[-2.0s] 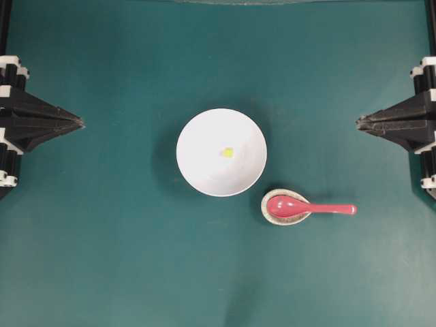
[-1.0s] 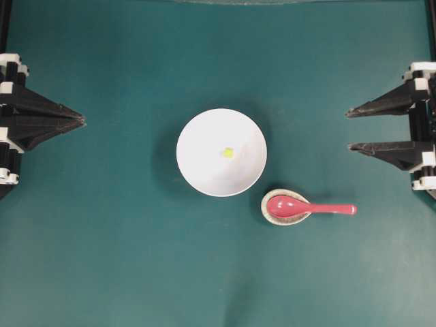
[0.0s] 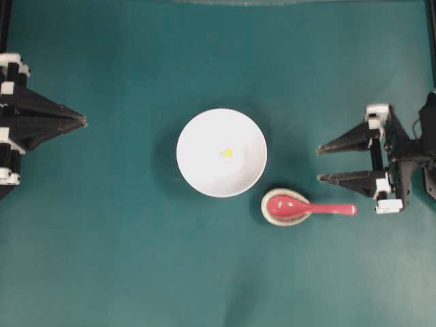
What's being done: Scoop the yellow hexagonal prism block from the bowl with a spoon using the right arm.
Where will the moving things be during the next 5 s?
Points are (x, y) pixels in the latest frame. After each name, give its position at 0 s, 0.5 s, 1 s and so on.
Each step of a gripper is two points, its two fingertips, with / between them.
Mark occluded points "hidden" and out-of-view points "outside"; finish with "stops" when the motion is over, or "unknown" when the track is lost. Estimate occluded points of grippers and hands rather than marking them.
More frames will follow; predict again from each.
red soup spoon: (308, 207) (308, 207) (308, 207) (308, 207) (308, 207) (308, 207) (308, 208) (311, 206) (313, 194) (310, 163) (300, 142)
robot's right gripper: (328, 185)/(323, 141) (317, 218)/(314, 178) (317, 222)/(317, 182) (319, 225)/(319, 187) (325, 227)/(323, 188) (325, 222)/(323, 190) (324, 220)/(323, 193) (327, 217)/(326, 193) (334, 208)/(332, 182) (328, 172)/(328, 145) (317, 147)/(317, 121)

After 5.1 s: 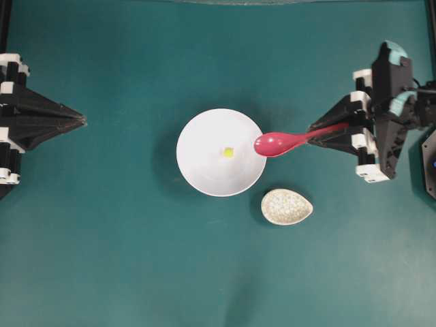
red soup spoon: (298, 139) (276, 138) (262, 143) (258, 142) (257, 143) (254, 146) (247, 146) (239, 150) (228, 147) (216, 141) (217, 139)
yellow hexagonal block: (228, 153) (228, 153) (228, 153) (228, 153) (228, 153) (227, 153) (220, 153) (213, 152) (201, 149) (201, 150) (224, 156)
robot's right gripper: (313, 146)/(313, 120) (289, 143)/(290, 119) (269, 144)/(270, 121) (271, 147)/(272, 125) (268, 147)/(271, 126) (266, 151)/(268, 129) (259, 150)/(261, 129) (249, 154)/(251, 133) (239, 149)/(242, 128) (232, 142)/(234, 126) (232, 142)/(234, 126)

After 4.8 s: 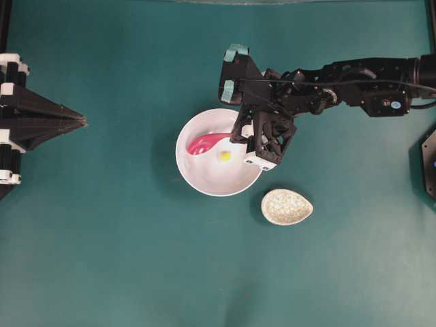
red soup spoon: (214, 140) (225, 135) (260, 136) (311, 140) (313, 175) (304, 198) (303, 201) (305, 202) (307, 206) stops
robot's right gripper: (232, 142)/(234, 127) (238, 137)/(240, 121) (281, 135)/(281, 117) (347, 144)/(346, 125) (341, 178)/(342, 162) (326, 208)/(326, 192) (323, 209)/(324, 192) (323, 217)/(324, 184) (329, 207)/(328, 173) (330, 215)/(326, 180) (323, 225)/(320, 190)

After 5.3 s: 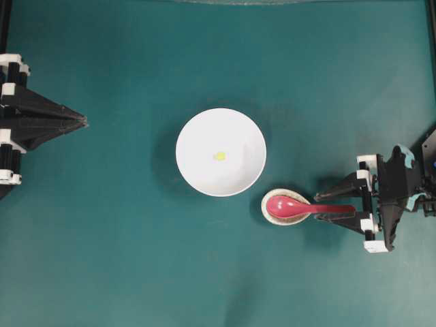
robot's right gripper: (323, 225)/(320, 190) (324, 223)/(322, 189) (326, 228)/(324, 193) (326, 227)/(323, 192) (326, 226)/(323, 194) (325, 227)/(323, 195) (325, 224)/(323, 197) (325, 222)/(323, 199) (325, 218)/(323, 195) (324, 217)/(323, 194) (324, 220)/(323, 191)

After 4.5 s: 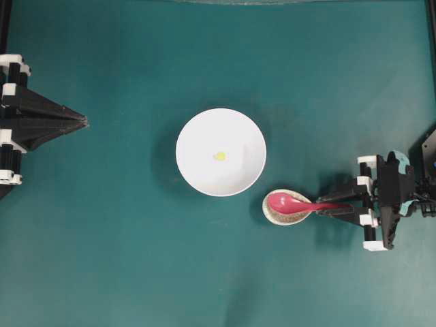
red soup spoon: (307, 205) (307, 206) (307, 206) (307, 206) (307, 206) (307, 206) (307, 206) (306, 202) (304, 188) (300, 176) (286, 167)
robot's right gripper: (324, 217)/(323, 194) (324, 220)/(323, 191) (324, 220)/(323, 191) (324, 221)/(323, 191) (324, 221)/(322, 191) (323, 220)/(322, 191) (323, 220)/(322, 191) (323, 217)/(322, 194) (326, 204)/(325, 180) (321, 185)/(321, 160) (304, 163)/(306, 139)

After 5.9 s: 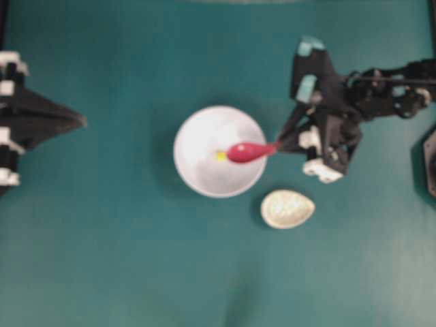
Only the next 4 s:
red soup spoon: (259, 150) (255, 151) (251, 151) (253, 154) (251, 153) (244, 150) (236, 149) (228, 149) (221, 148)
yellow hexagonal block: (221, 156) (221, 156) (221, 156) (221, 156) (220, 156) (214, 155) (205, 155) (196, 154) (188, 152)
robot's right gripper: (280, 157)/(281, 133) (268, 153)/(270, 131) (268, 155)/(270, 133) (268, 158)/(270, 136) (264, 157)/(266, 135) (256, 154)/(258, 132) (242, 147)/(245, 126) (239, 152)/(241, 130) (231, 150)/(233, 128)

